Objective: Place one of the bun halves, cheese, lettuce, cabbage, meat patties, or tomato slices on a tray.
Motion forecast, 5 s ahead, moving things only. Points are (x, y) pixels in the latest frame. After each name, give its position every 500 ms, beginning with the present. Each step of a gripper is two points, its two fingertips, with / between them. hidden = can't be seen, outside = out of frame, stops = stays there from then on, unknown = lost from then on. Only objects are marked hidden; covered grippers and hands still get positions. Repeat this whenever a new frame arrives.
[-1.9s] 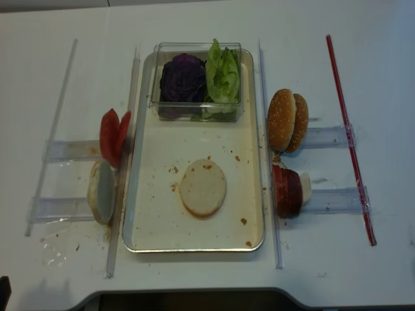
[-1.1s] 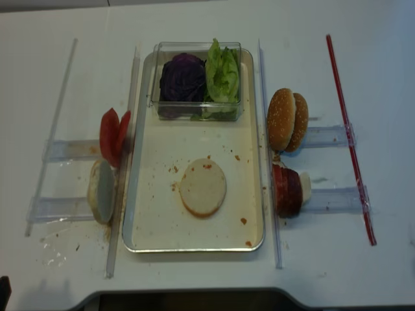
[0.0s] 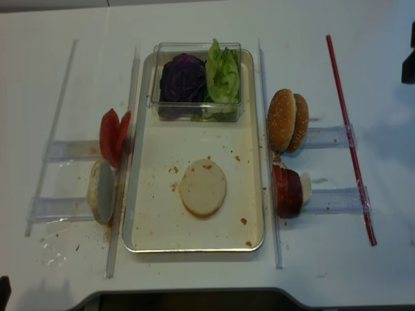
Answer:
right gripper: (403, 82)/(414, 81) (369, 47)/(412, 42) (283, 52)/(327, 50) (228, 55)/(265, 51) (208, 62)/(243, 58) (204, 70)/(236, 69) (204, 79)/(235, 78) (208, 84)/(231, 83) (214, 88)/(227, 87) (218, 91)/(222, 91) (215, 71)/(219, 70)

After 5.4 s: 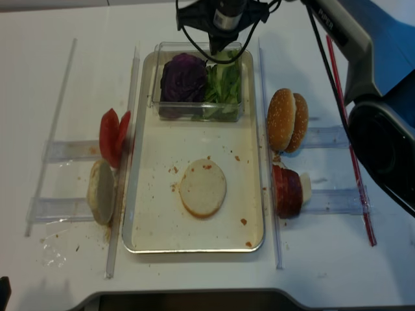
green lettuce leaf: (222, 56) (217, 62) (212, 86) (208, 148) (204, 158) (201, 169) (198, 177) (201, 174) stops
right gripper: (213, 55)/(217, 54) (206, 58)/(210, 58) (198, 72)/(202, 71) (194, 139)/(199, 139) (192, 154)/(196, 153) (189, 169)/(194, 168) (186, 181)/(194, 179) (180, 185)/(202, 175) (174, 186)/(209, 170) (171, 177)/(210, 158) (168, 168)/(210, 147)

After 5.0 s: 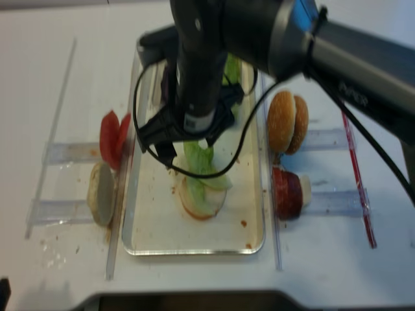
right gripper: (168, 168)/(210, 147) (221, 129)/(264, 114) (286, 106)/(332, 98) (338, 125)/(366, 120) (390, 144)/(401, 142) outside outside outside outside outside outside

